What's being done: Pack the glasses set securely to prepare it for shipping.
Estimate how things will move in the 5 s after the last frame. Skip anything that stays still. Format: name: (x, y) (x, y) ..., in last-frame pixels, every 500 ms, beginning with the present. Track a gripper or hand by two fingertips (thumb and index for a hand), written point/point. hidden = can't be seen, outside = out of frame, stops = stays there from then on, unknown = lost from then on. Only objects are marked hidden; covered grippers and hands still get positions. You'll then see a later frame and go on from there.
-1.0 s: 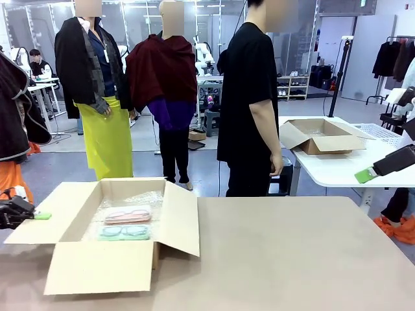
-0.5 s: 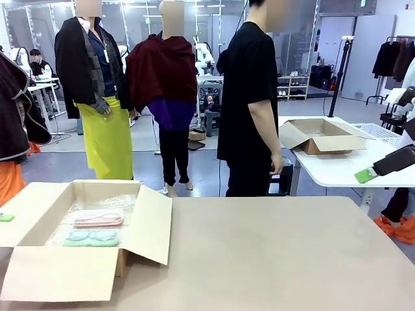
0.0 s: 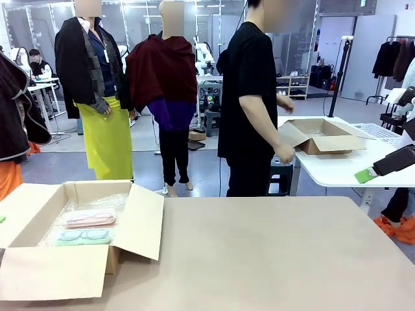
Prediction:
cardboard box with only bubble wrap: (322, 136) (319, 136) (315, 137) (311, 128) (314, 119) (283, 150) (254, 179) (226, 205) (204, 227) stops
hand on the left: (294, 155)/(289, 162) (295, 147)/(292, 156) (296, 139)/(295, 151) (290, 130)/(290, 143) (288, 118)/(290, 129) (231, 136)/(227, 147) (195, 153)/(186, 159) (167, 167)/(156, 169) (144, 178)/(129, 177) (194, 168)/(184, 170) (233, 173)/(226, 177)
hand on the right: (292, 105)/(292, 112) (302, 114)/(304, 117) (312, 123)/(315, 122) (312, 111)/(316, 112) (314, 99)/(320, 100) (293, 123)/(299, 125) (272, 145)/(279, 146) (253, 164)/(261, 164) (244, 178)/(249, 181) (259, 173)/(258, 179) (265, 164)/(265, 168)
robot's left gripper: (3, 221)/(3, 222) (3, 219)/(4, 224) outside/(1, 227) outside outside outside outside (17, 199)/(13, 183) (48, 209)/(47, 188) (50, 216)/(51, 196) (51, 217)/(53, 197)

